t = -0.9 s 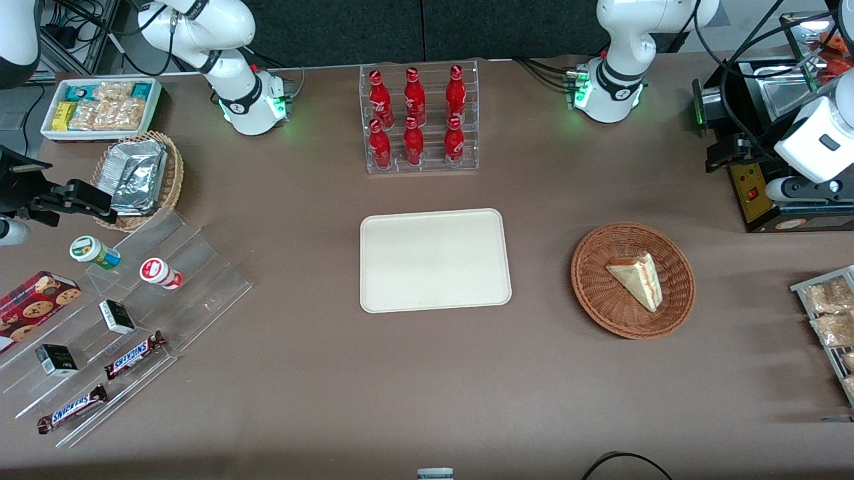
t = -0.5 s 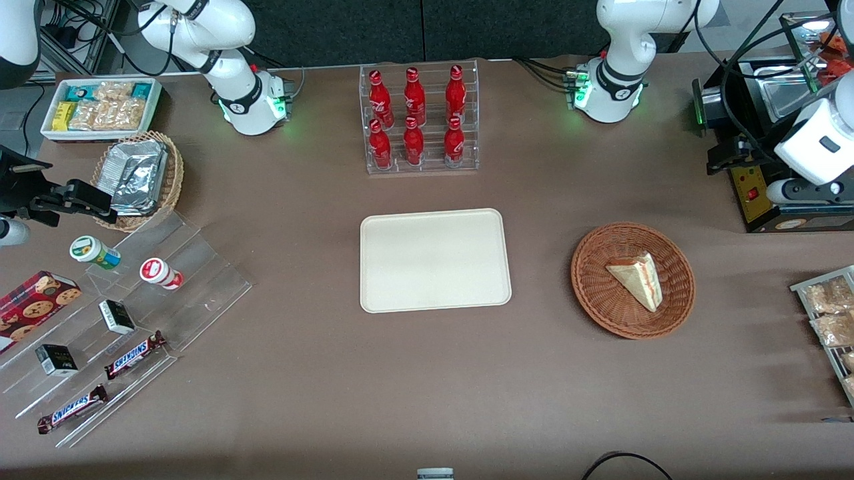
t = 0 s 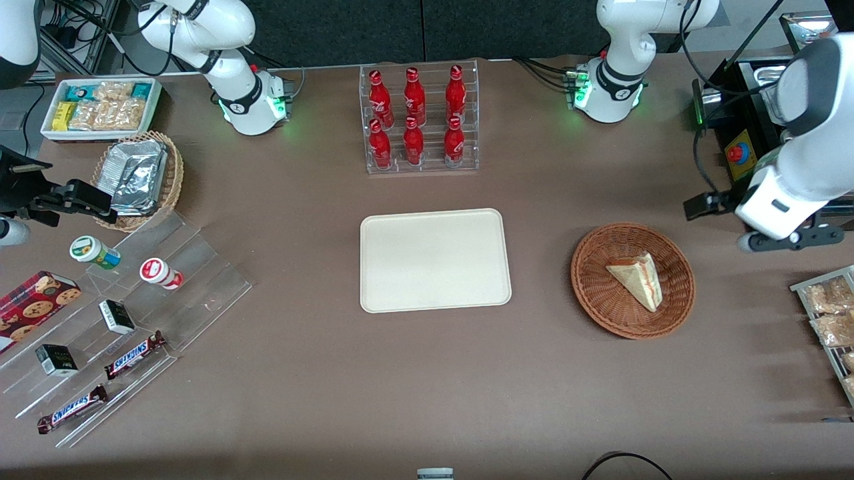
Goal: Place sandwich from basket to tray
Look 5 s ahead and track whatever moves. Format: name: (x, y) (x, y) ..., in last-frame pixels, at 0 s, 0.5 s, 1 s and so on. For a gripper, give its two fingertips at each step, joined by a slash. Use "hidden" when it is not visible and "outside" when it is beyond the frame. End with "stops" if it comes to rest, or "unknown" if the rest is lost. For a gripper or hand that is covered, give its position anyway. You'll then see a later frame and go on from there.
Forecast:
triangular sandwich: (638, 280) (638, 280) (638, 280) (638, 280) (638, 280) (638, 280) (638, 281) (643, 276) (629, 261) (583, 244) (503, 244)
gripper: (690, 216)/(739, 210) (665, 257)/(700, 236) (651, 273)/(679, 248) (639, 280)/(665, 256) (632, 282)/(658, 258) (628, 282)/(653, 259) (629, 280)/(648, 262) (635, 273)/(642, 267) (657, 244)/(662, 240) (575, 222)/(581, 220) (495, 217)/(501, 216)

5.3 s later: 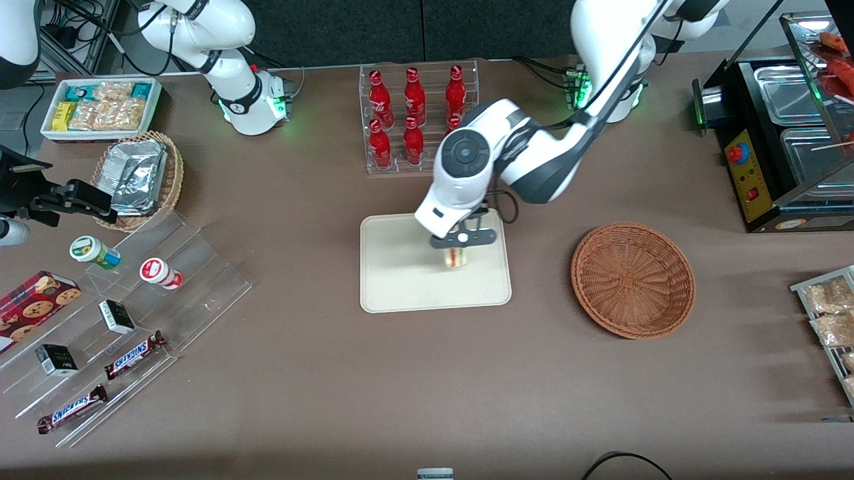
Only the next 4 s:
triangular sandwich: (455, 244) (439, 251) stops
gripper: (452, 221)/(458, 221) (437, 232)/(443, 232) (433, 237)/(439, 237) (432, 238)/(443, 237) (422, 238)/(458, 236) (466, 228)/(506, 216) (535, 221)/(580, 204) (590, 207)/(640, 195) (678, 173)/(734, 170)

